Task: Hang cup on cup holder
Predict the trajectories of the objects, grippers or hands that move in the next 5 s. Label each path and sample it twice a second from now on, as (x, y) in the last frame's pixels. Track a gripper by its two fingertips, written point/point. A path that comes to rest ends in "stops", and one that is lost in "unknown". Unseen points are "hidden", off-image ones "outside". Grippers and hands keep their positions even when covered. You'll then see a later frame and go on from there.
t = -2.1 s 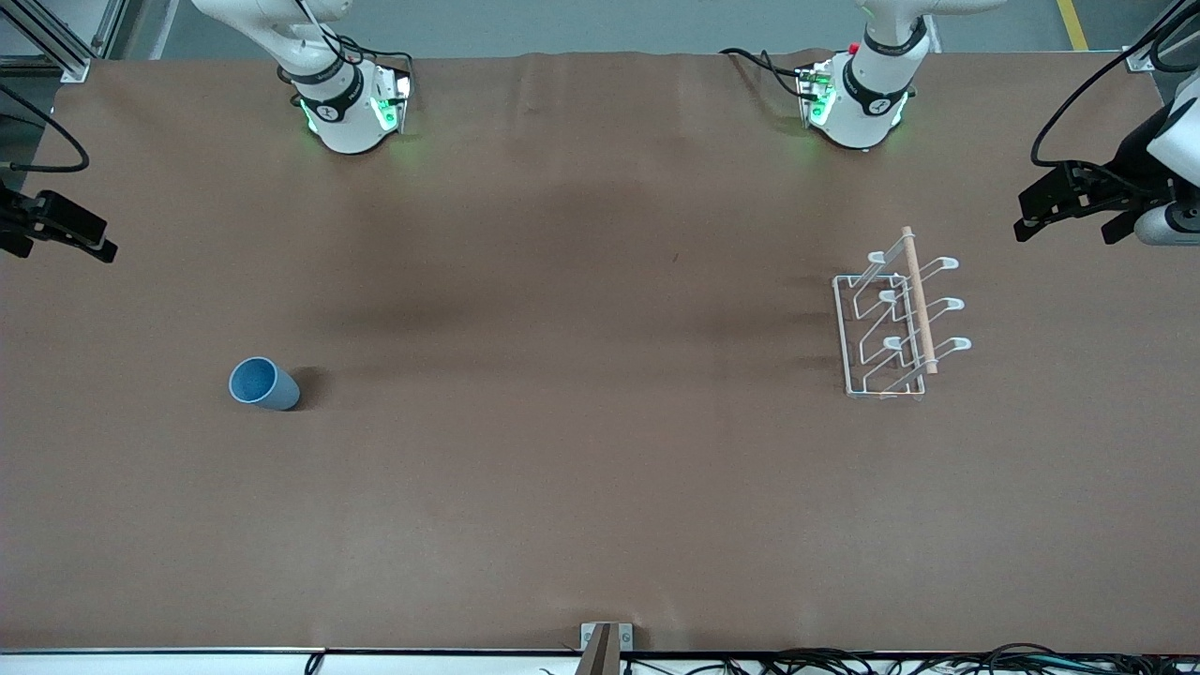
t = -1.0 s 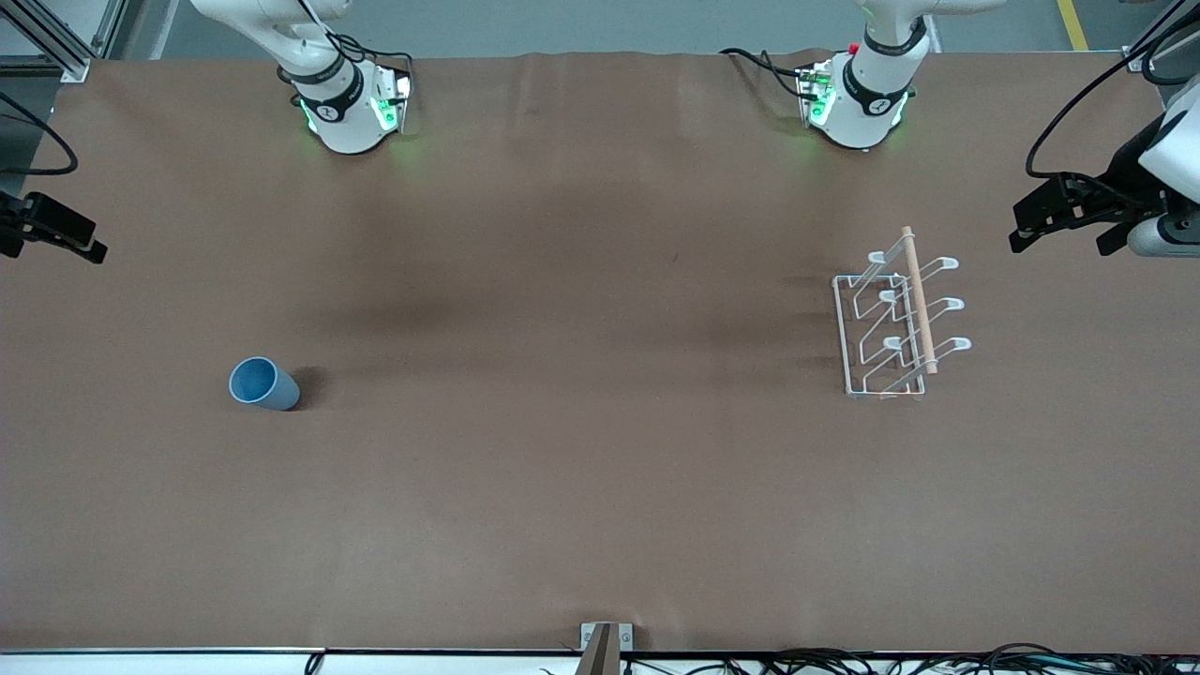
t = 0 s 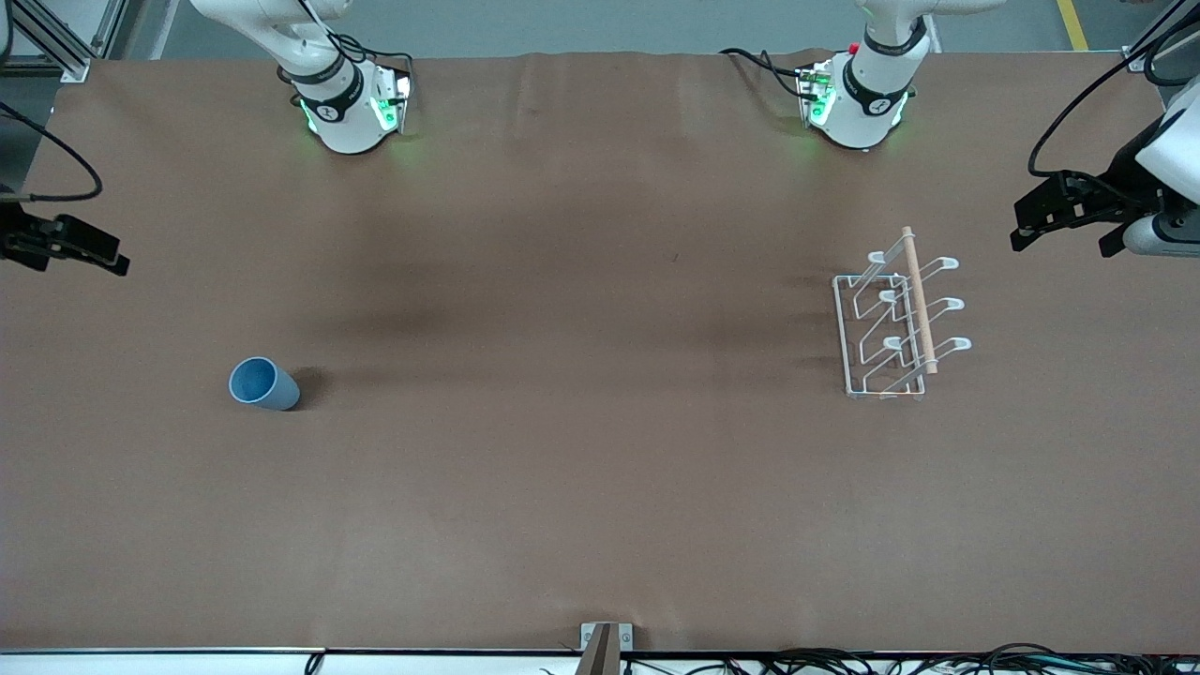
blue cup: (264, 384) (264, 384) (264, 384) (264, 384) (264, 384) (266, 383) (290, 366) (398, 316) (508, 266) (594, 226) (598, 223)
robot's left gripper: (1017, 245)/(1099, 250) (1016, 246)/(1098, 250) (1016, 246)/(1097, 250) (1015, 246)/(1097, 250) (1015, 246)/(1096, 250) (1015, 246)/(1096, 250) (1014, 245)/(1096, 250) (1009, 240)/(1093, 254) (889, 205)/(959, 249) (718, 191)/(757, 247) (649, 167)/(670, 229)
robot's right gripper: (50, 265)/(124, 269) (147, 331)/(207, 332) (195, 371)/(249, 369) (200, 383)/(252, 380) (232, 384)/(259, 383) (242, 387)/(245, 387) (270, 370)/(273, 370) (409, 321)/(411, 321) (542, 253)/(544, 253) (589, 221)/(590, 221) (590, 220)/(592, 220)

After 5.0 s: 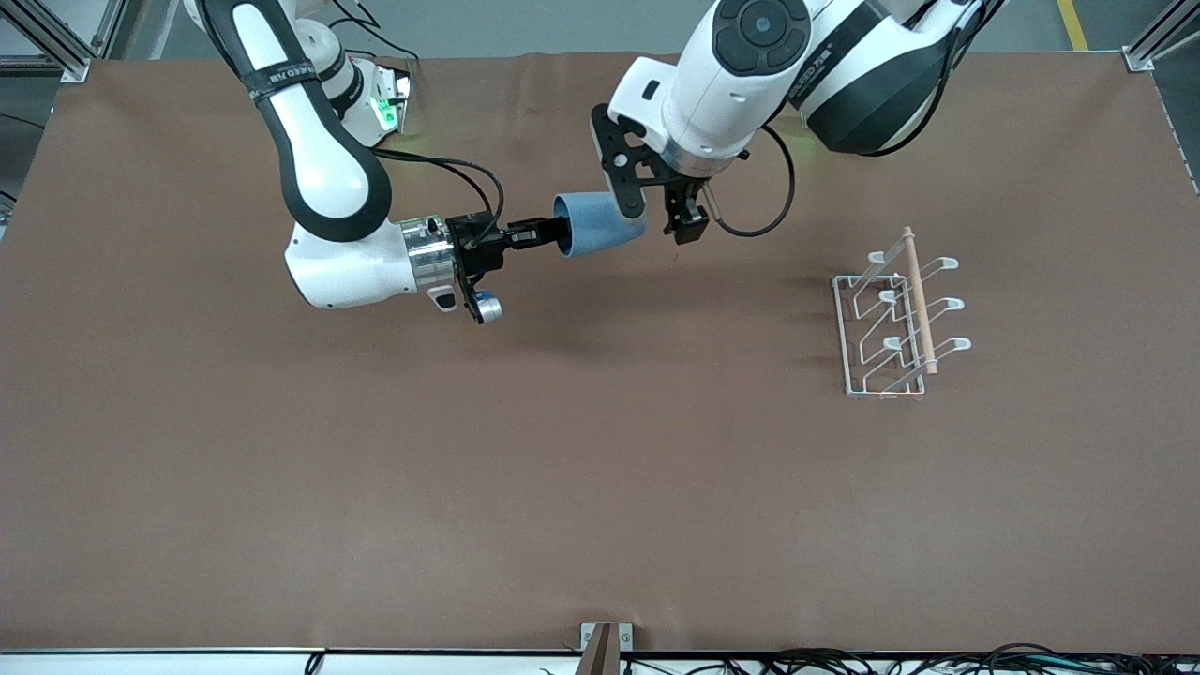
blue cup: (598, 223) (598, 223) (599, 223) (602, 221) (626, 222) (681, 223) (787, 227) (887, 240) (917, 301) (911, 334) (907, 330)
robot's left gripper: (649, 167)/(670, 229) (612, 189)/(628, 252) (588, 186)/(603, 249) (588, 200)/(598, 255) (605, 204)/(610, 256) (658, 203)/(667, 252) (769, 201)/(777, 253) (876, 229)/(882, 282) (920, 288)/(919, 338) (917, 317)/(912, 364) (914, 315)/(911, 360)
robot's right gripper: (590, 220)/(592, 220) (590, 220)/(592, 220) (597, 217)/(598, 217) (600, 218)/(601, 218) (583, 225)/(595, 230) (433, 278)/(462, 290) (234, 322)/(287, 334) (80, 298)/(144, 306) (11, 265)/(82, 273) stops

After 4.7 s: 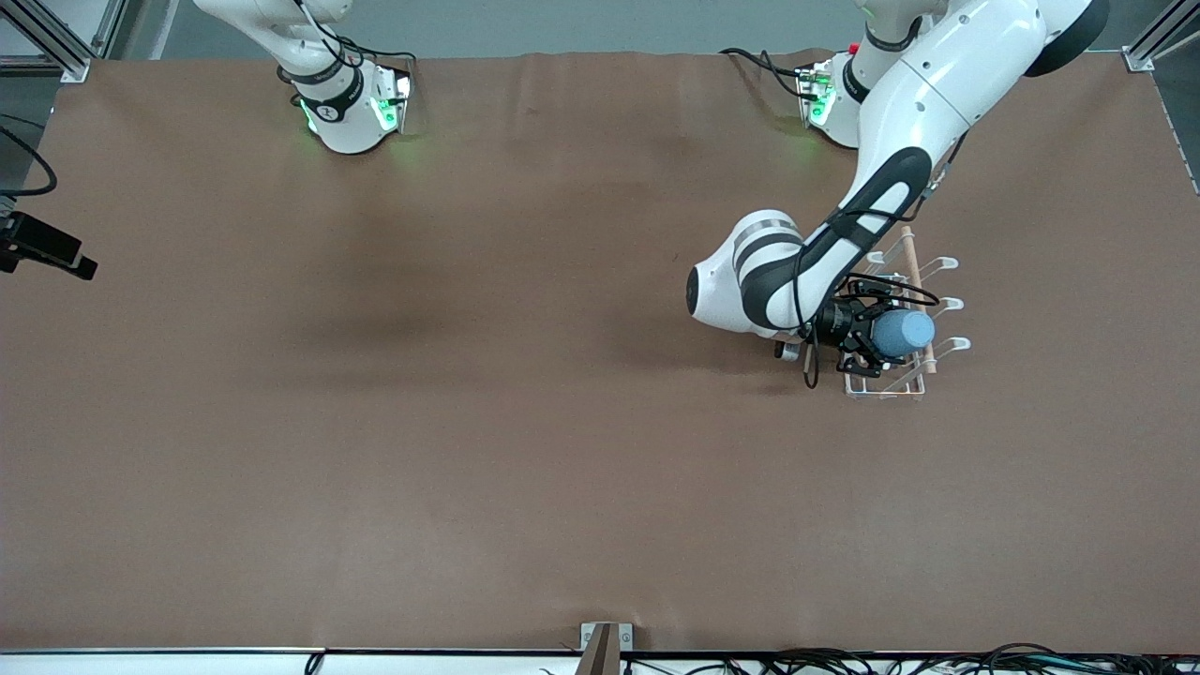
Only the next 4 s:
blue cup: (902, 332) (910, 328) (884, 345) (872, 349) stops
robot's left gripper: (911, 315)/(906, 360) (916, 310)/(918, 357) (921, 314)/(942, 362) (918, 322)/(985, 341) (963, 303)/(1042, 302) (1020, 231)/(1099, 226) (1023, 246)/(1103, 242) stops
robot's right gripper: (18, 264)/(90, 272) (17, 264)/(89, 272) (13, 271)/(86, 278) (16, 269)/(88, 277) (41, 248)/(111, 256) (24, 256)/(97, 266) (23, 265)/(96, 273) (12, 265)/(86, 274) (20, 257)/(94, 266)

